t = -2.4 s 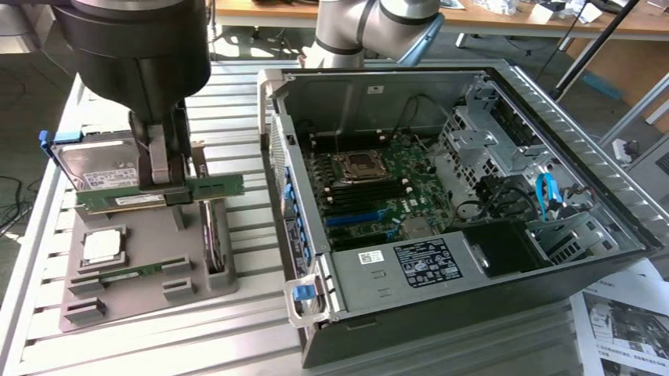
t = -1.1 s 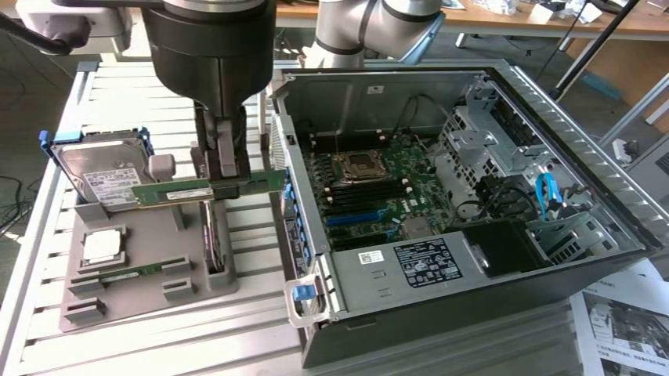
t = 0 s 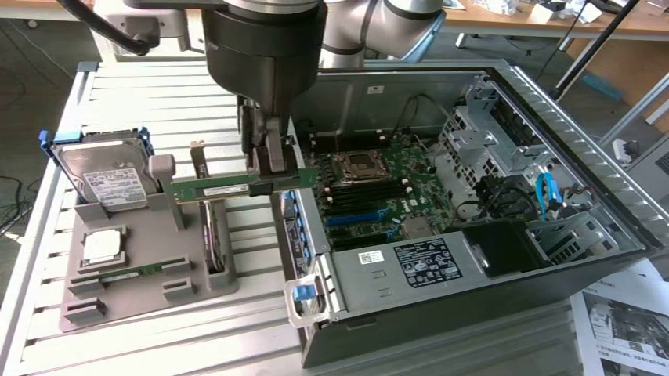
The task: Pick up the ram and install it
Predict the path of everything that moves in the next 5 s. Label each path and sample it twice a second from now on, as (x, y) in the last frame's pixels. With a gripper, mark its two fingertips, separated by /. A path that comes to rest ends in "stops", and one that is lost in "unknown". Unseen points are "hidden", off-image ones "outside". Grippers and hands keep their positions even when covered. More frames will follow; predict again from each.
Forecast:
green RAM stick: (245, 185) (259, 183) (274, 182) (289, 180) (307, 178) (324, 176) (341, 174) (361, 172) (382, 170) (400, 168) (416, 166)
black two-finger gripper: (276, 188)/(274, 181) (289, 186)/(287, 179) (303, 185)/(300, 178) (317, 183)/(315, 177) (334, 181)/(332, 174) (351, 179)/(349, 172) (368, 176)/(365, 170) (387, 174)/(385, 168) (409, 172)/(406, 165) (425, 170)/(423, 164) (441, 169)/(439, 162)

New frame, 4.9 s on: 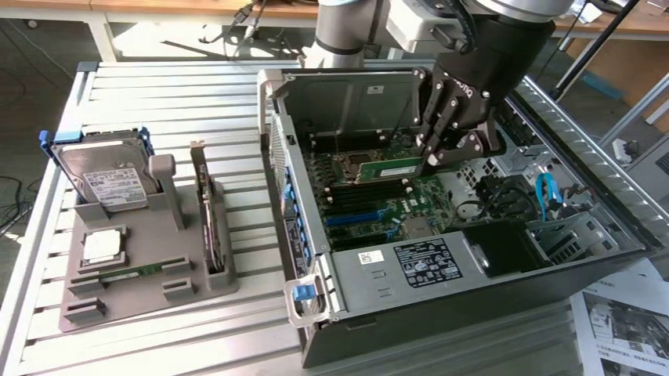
green RAM stick: (413, 166) (429, 164) (443, 162) (456, 161) (457, 160) (458, 160) (455, 155) (451, 147) (447, 137) stops
black two-finger gripper: (438, 169)/(436, 163) (454, 167)/(452, 161) (467, 165)/(465, 159) (479, 164)/(477, 158) (480, 163)/(478, 157) (481, 163)/(479, 157) (477, 158)/(475, 151) (473, 150)/(471, 143) (469, 140)/(467, 134) (466, 140)/(464, 134) (463, 141)/(461, 135)

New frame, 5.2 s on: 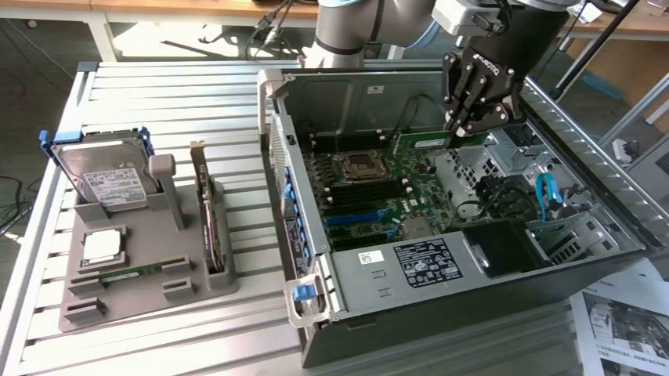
green RAM stick: (442, 139) (436, 145) (429, 152) (423, 158) (417, 165) (409, 168) (400, 170) (391, 173) (382, 175) (377, 177) (375, 181)
black two-finger gripper: (462, 141)/(460, 135) (455, 147)/(453, 141) (449, 154)/(447, 148) (442, 160)/(440, 155) (435, 167)/(433, 161) (427, 170)/(425, 165) (418, 172)/(416, 167) (408, 174)/(407, 169) (399, 176)/(398, 171) (394, 178)/(393, 173) (392, 181)/(391, 176)

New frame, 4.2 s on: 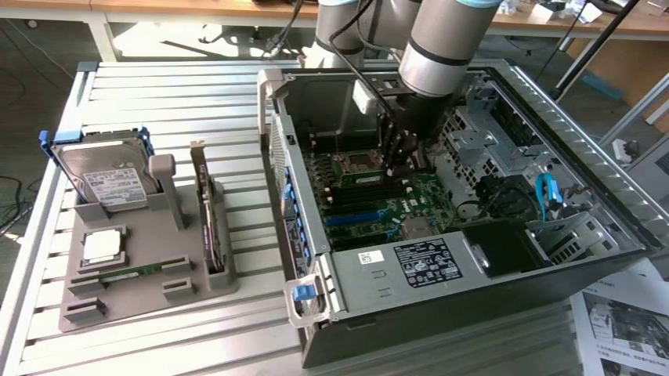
green RAM stick: (378, 175) (376, 179) (374, 182) (372, 185) stops
black two-finger gripper: (395, 176)/(394, 171) (393, 180)/(392, 174) (391, 183)/(390, 177) (389, 186)/(388, 180) stops

